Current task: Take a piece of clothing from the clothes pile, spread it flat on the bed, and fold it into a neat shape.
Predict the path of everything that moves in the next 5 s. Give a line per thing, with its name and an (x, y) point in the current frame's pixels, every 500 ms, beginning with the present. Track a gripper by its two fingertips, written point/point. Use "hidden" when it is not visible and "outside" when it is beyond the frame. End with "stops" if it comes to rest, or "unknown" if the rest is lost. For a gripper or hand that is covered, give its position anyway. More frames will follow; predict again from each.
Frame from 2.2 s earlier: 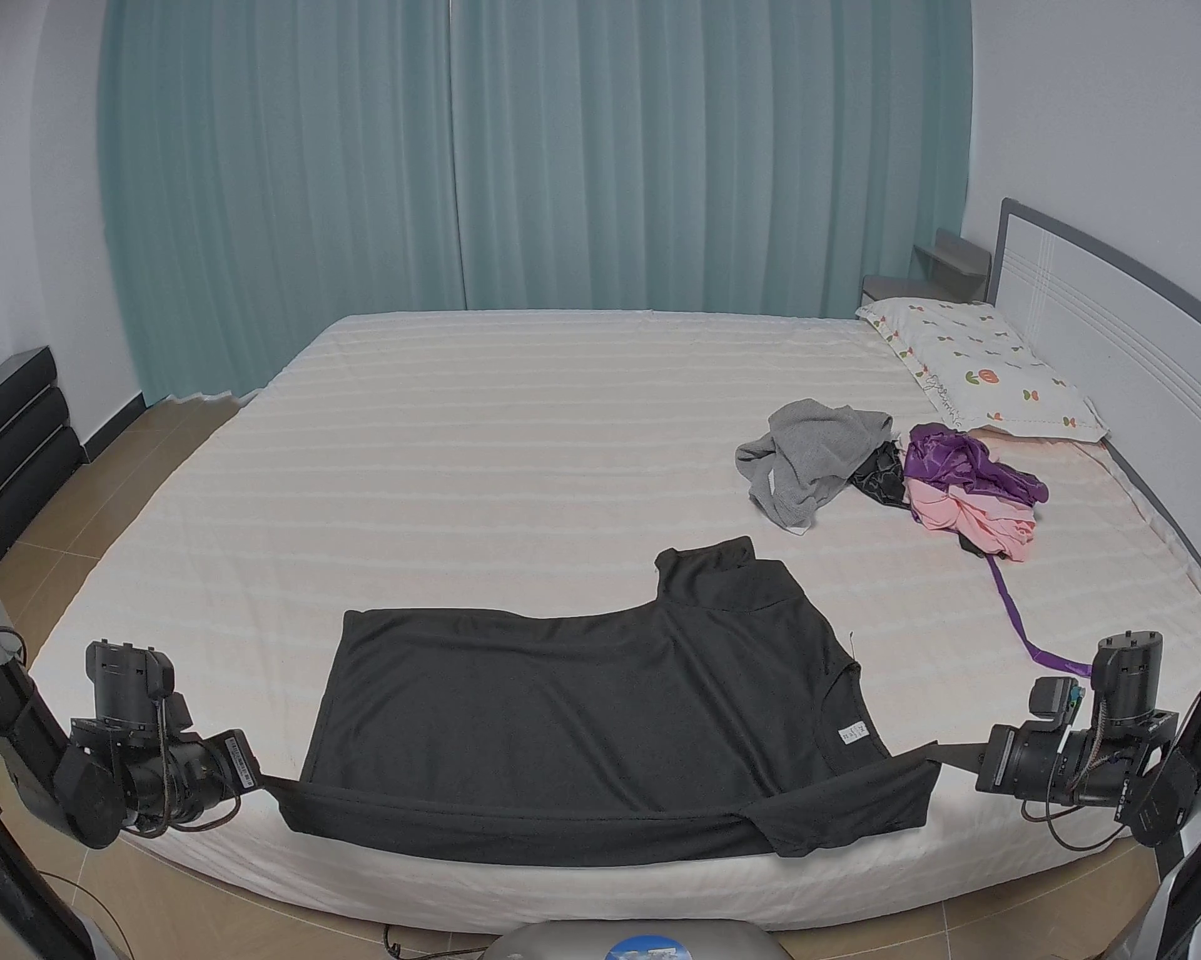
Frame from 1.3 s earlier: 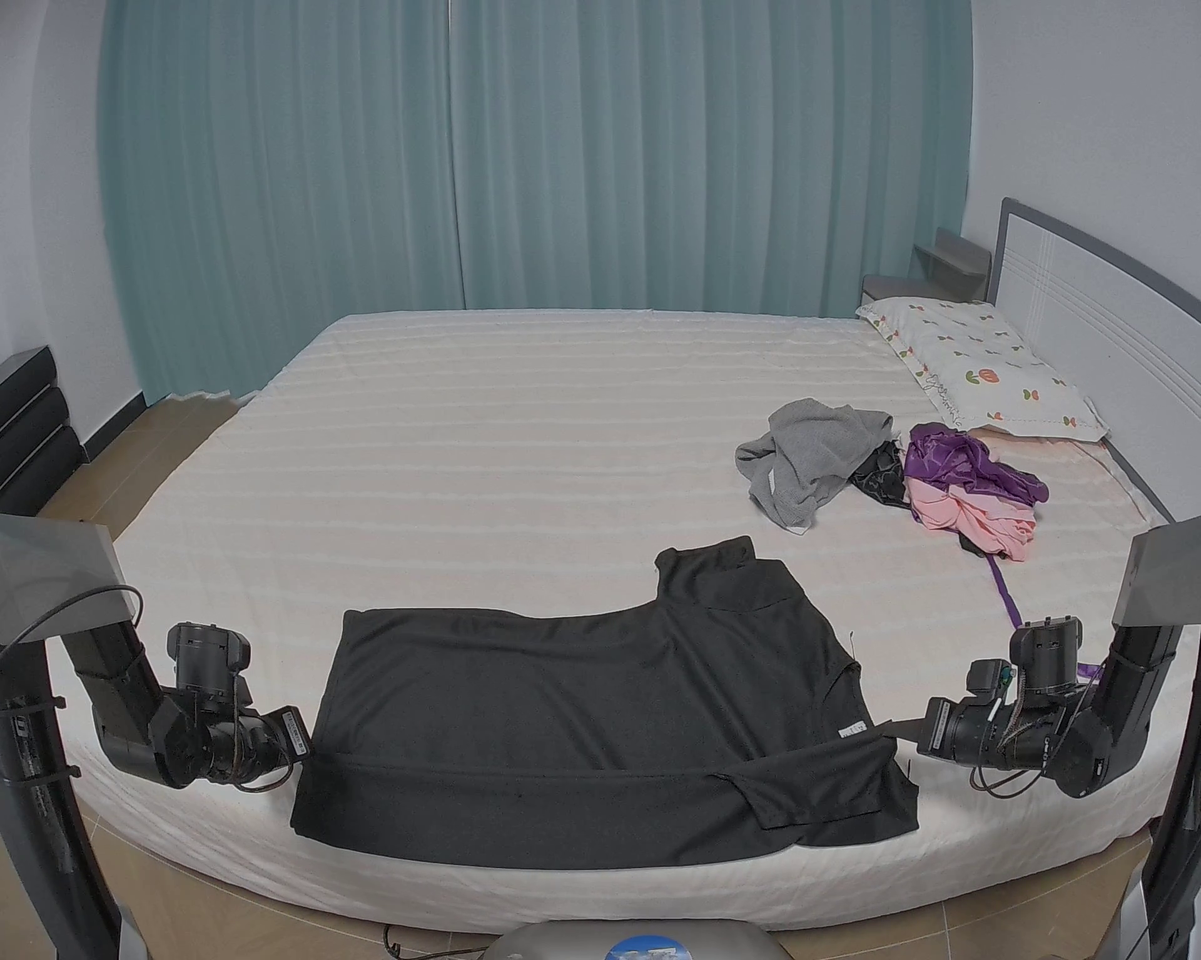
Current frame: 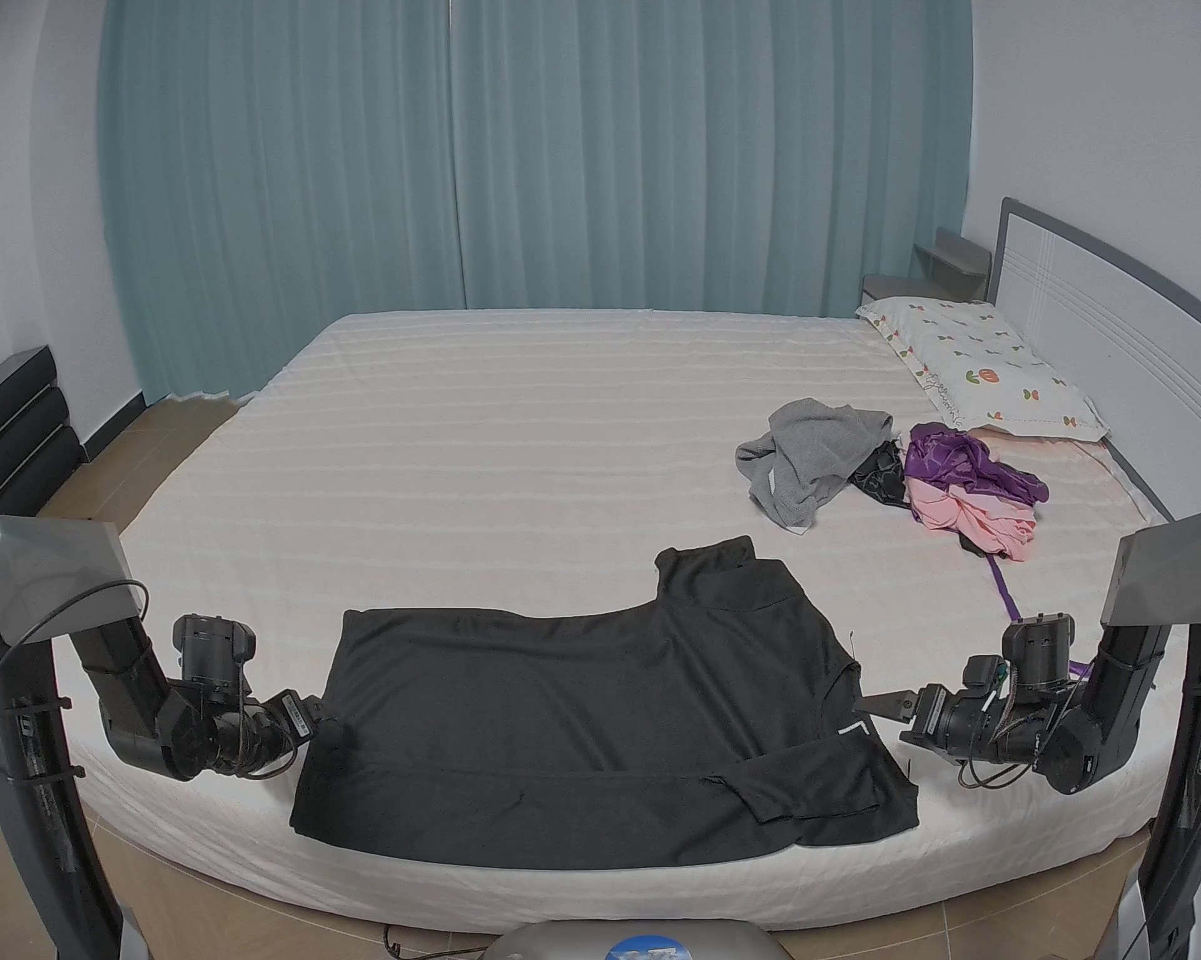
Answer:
black T-shirt: (612, 726) (615, 727) (626, 733) (632, 742) (632, 750) (632, 758) stops
robot's left gripper: (273, 751)/(333, 716) (268, 731)/(321, 685) (268, 732)/(322, 686) (278, 735)/(333, 690) (296, 682)/(348, 632) (346, 630)/(396, 585) (350, 650)/(402, 615) (368, 635)/(375, 631) (358, 622)/(361, 620) stops
robot's right gripper: (857, 707)/(902, 736) (873, 683)/(908, 725) (873, 681)/(907, 723) (871, 678)/(906, 720) (870, 680)/(905, 722) (877, 684)/(911, 727) (865, 702)/(900, 743) (864, 705)/(900, 746) (865, 696)/(902, 736) (854, 632)/(896, 673) (804, 575)/(852, 612)

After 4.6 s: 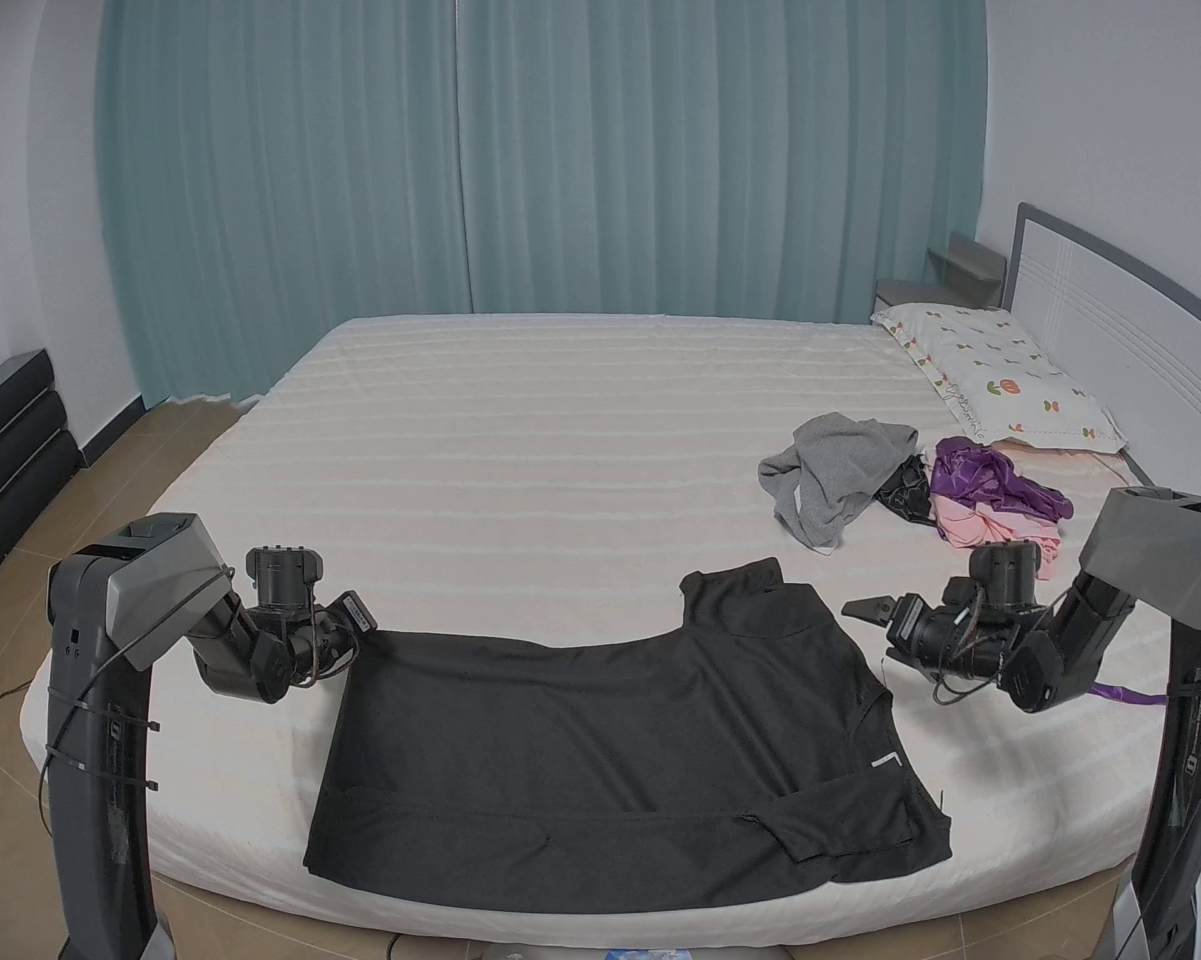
robot's left gripper: (360, 625)/(363, 623) (361, 629)/(364, 626) (361, 630)/(364, 628) (360, 628)/(363, 626) (351, 617)/(354, 615) (331, 601)/(334, 599) (321, 590)/(324, 588) (321, 596)/(324, 593) (328, 604)/(331, 602) (331, 595)/(334, 593) (325, 604)/(328, 601)
robot's right gripper: (845, 613)/(888, 654) (799, 573)/(848, 609) (787, 580)/(835, 608) (818, 601)/(821, 602) (835, 590)/(838, 591) (851, 573)/(853, 574) (861, 558)/(863, 560) (864, 559)/(867, 561) (878, 582)/(880, 584) (885, 578)/(887, 580) (884, 593)/(886, 595)

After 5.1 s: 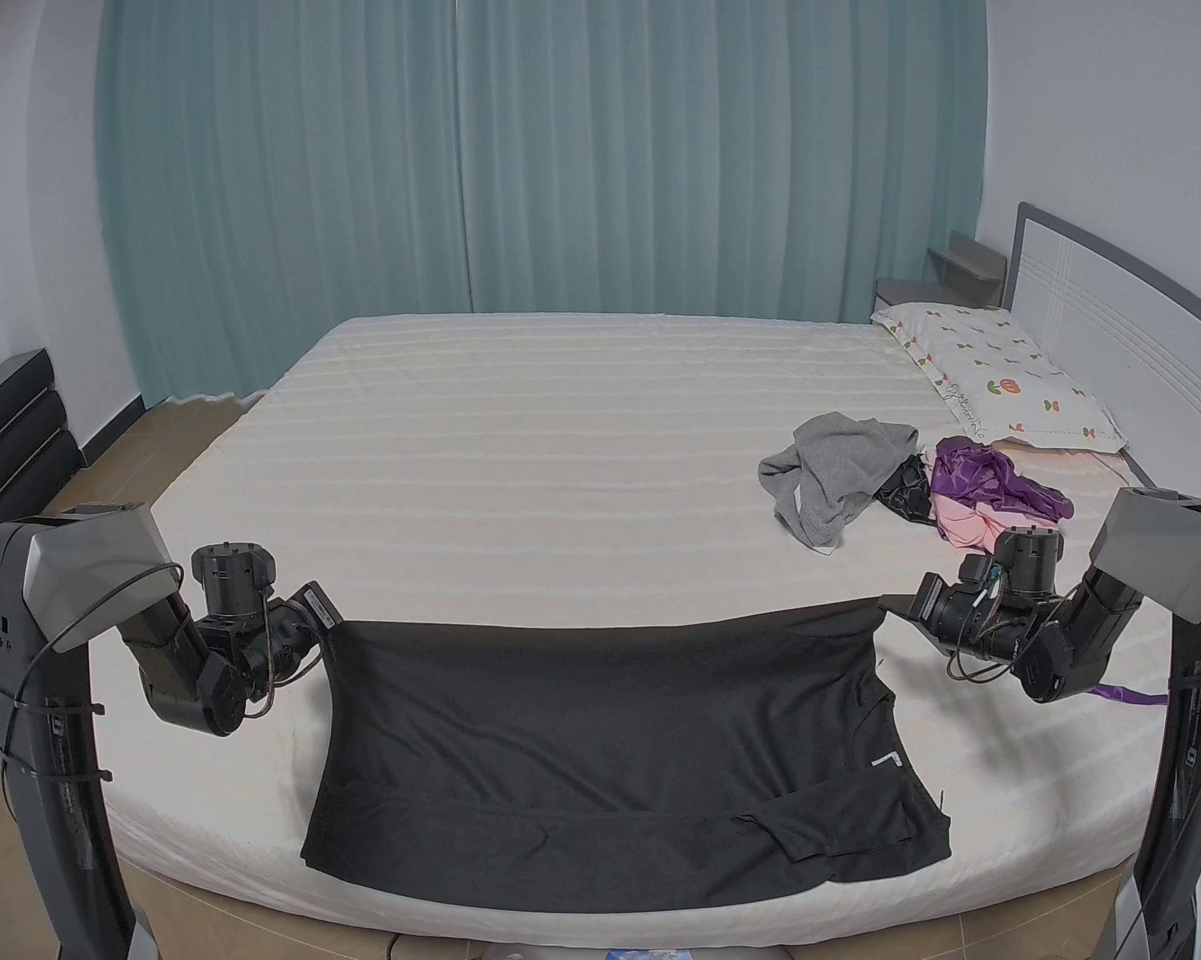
black T-shirt: (623, 758) (623, 781) (623, 795) stops
robot's left gripper: (325, 610)/(328, 608) (318, 643)/(321, 641) (314, 687)/(317, 685) (313, 723)/(317, 721) (318, 754)/(322, 752) (292, 762)/(352, 729) (308, 701)/(365, 663) (347, 699)/(366, 687) (331, 685)/(334, 683) stops
robot's right gripper: (884, 602)/(886, 604) (897, 646)/(899, 648) (903, 699)/(905, 701) (910, 725)/(912, 726) (908, 758)/(911, 759) (886, 739)/(933, 754) (875, 676)/(917, 706) (872, 678)/(912, 709) (867, 668)/(909, 699) (869, 677)/(890, 692) (891, 677)/(893, 679)

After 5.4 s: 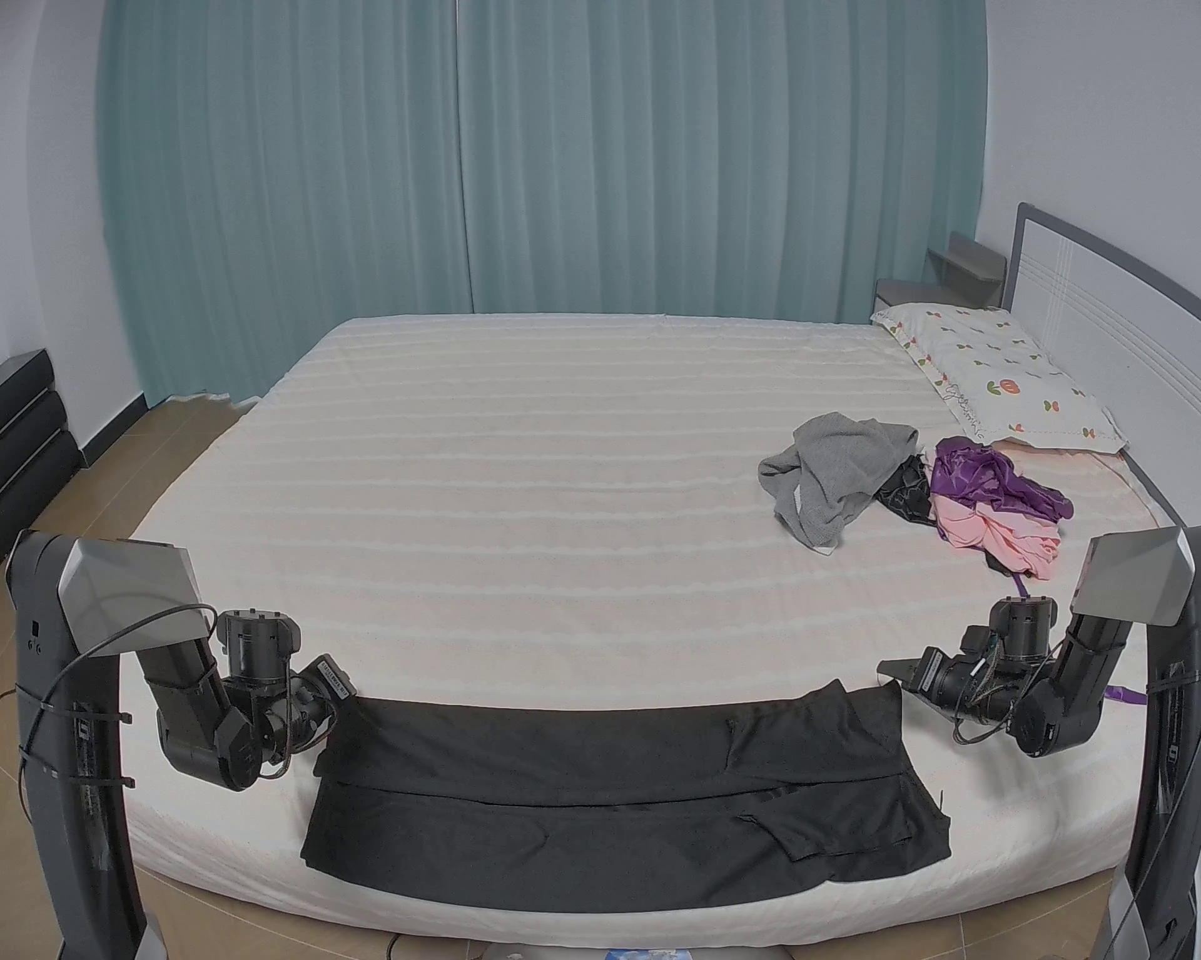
black T-shirt: (623, 801) (623, 801) (623, 801) (623, 801) (623, 799) (623, 793) (623, 786) (623, 775) (623, 758) stops
robot's left gripper: (326, 693)/(343, 679) (323, 706)/(370, 656) (323, 706)/(370, 655) (324, 706)/(370, 655) (324, 706)/(370, 655) (324, 705)/(370, 655) (314, 707)/(364, 659) (309, 750)/(360, 700) (308, 786)/(366, 743) (320, 792)/(340, 780) (309, 799)/(313, 797)
robot's right gripper: (882, 668)/(904, 684) (847, 654)/(888, 684) (824, 707)/(874, 723) (857, 731)/(860, 732) (873, 745)/(876, 746) (876, 757)/(885, 759) (865, 719)/(912, 753) (863, 731)/(905, 771) (849, 744)/(891, 784) (847, 756)/(890, 794) (844, 756)/(888, 795)

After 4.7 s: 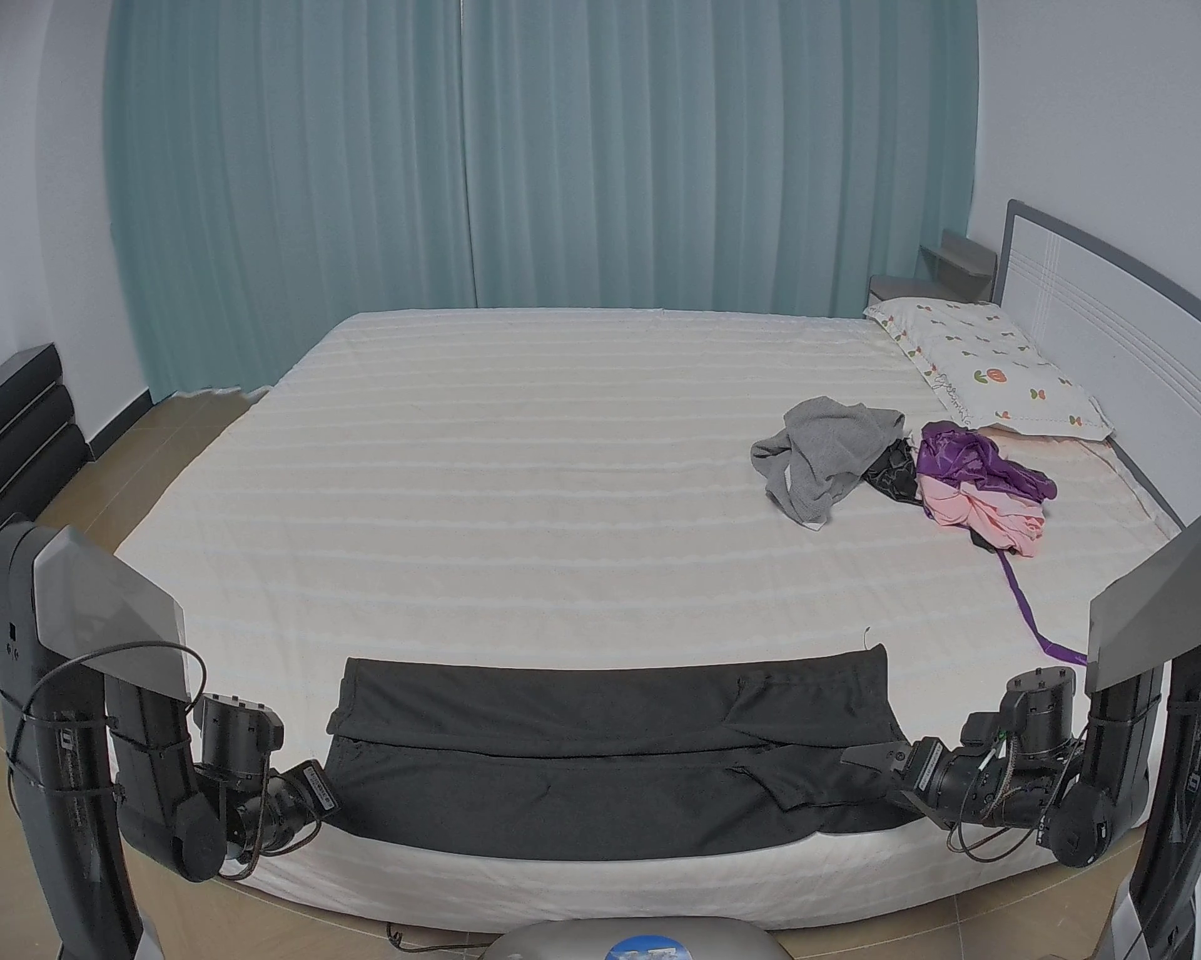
robot's left gripper: (319, 793)/(322, 792) (307, 800)/(313, 797) (285, 779)/(344, 737) (292, 771)/(344, 722) (293, 767)/(344, 718) (292, 766)/(343, 717) stops
robot's right gripper: (847, 756)/(890, 795) (843, 752)/(889, 792) (823, 751)/(871, 794) (860, 745)/(912, 780) (854, 758)/(906, 789) (859, 766)/(886, 782) (881, 777)/(884, 779) (888, 787)/(891, 789) (866, 774)/(920, 798) (869, 727)/(916, 758) (824, 708)/(866, 748)

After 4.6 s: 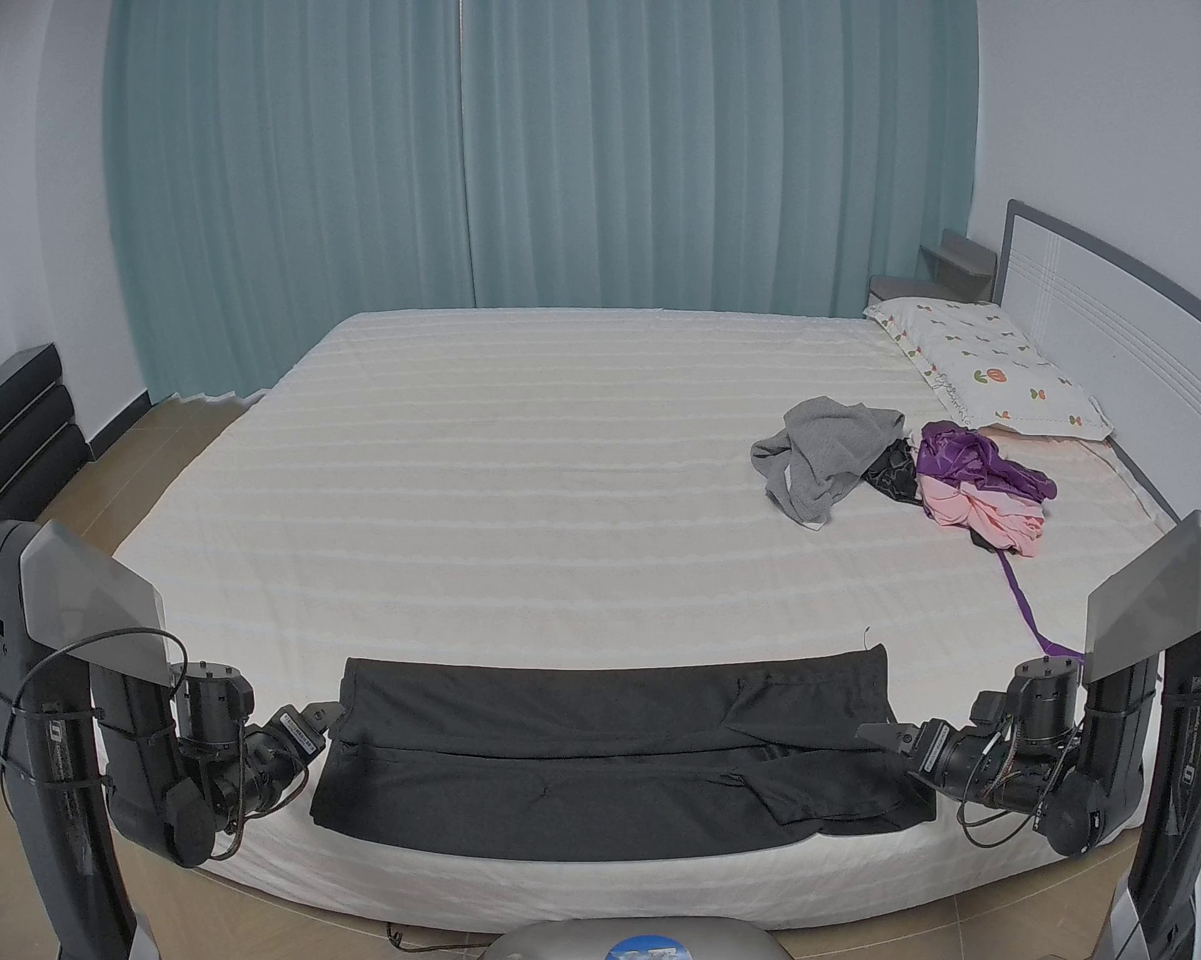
black T-shirt: (623, 758) (623, 758) (623, 758) (623, 758) (623, 758) (623, 758) (622, 772) (621, 797) stops
robot's left gripper: (288, 760)/(337, 710) (289, 759)/(338, 709) (290, 756)/(338, 705) (291, 758)/(339, 708) (291, 758)/(338, 706) (287, 750)/(334, 697) (290, 741)/(331, 683) (299, 734)/(352, 690) (312, 741)/(374, 711) (311, 767)/(378, 752) (329, 782)/(400, 778)
robot's right gripper: (862, 731)/(910, 762) (808, 711)/(851, 750) (773, 779)/(831, 796) (813, 758)/(861, 791) (846, 777)/(894, 808) (867, 748)/(910, 785) (893, 694)/(926, 742) (899, 693)/(928, 743) (905, 696)/(933, 747) stops

